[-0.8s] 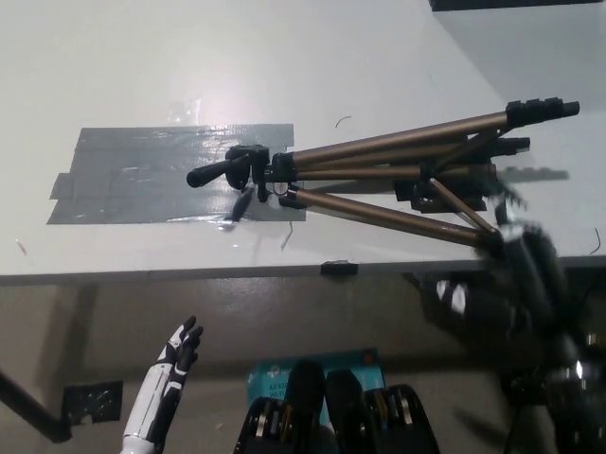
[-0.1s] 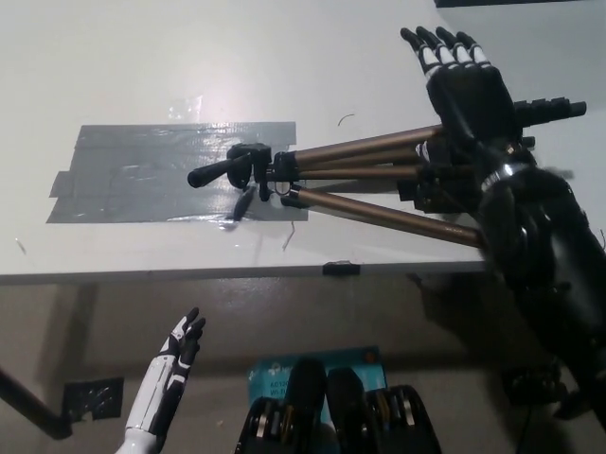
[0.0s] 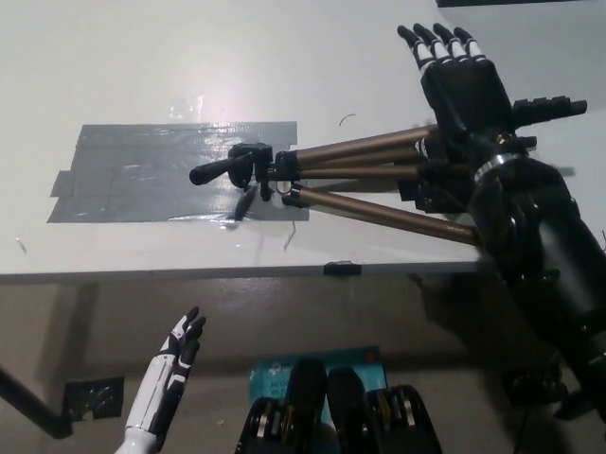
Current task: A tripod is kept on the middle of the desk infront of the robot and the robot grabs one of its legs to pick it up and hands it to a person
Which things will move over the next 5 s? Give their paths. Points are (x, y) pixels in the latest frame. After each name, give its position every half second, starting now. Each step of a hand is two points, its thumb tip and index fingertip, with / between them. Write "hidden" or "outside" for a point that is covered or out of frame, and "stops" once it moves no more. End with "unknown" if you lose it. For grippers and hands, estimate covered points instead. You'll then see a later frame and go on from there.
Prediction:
bronze and black tripod: (394, 172) (394, 172) (394, 173) (395, 175) (375, 135) (335, 82) (340, 128) (320, 90) hidden hidden hidden
left robot hand: (196, 307)/(205, 319) (201, 299)/(208, 310) (205, 293)/(211, 304) (206, 292)/(217, 306) (212, 286)/(231, 310) (220, 285)/(242, 317) (225, 293)/(244, 323) (229, 299)/(246, 328) (226, 301)/(245, 330) (223, 301)/(241, 328) (223, 300)/(231, 314)
right robot hand: (417, 148)/(399, 29) (418, 158)/(409, 47) (422, 163)/(420, 81) (427, 143)/(424, 111) (420, 79)/(419, 62) (394, 20)/(411, 29) (381, 71)/(368, 35) (374, 79)/(355, 7) (398, 110)/(377, 5) (431, 178)/(418, 47) (462, 324)/(490, 194)
human hand: outside outside outside outside outside (305, 25)/(320, 45) (301, 94)/(325, 90) (296, 58)/(323, 55) outside outside outside

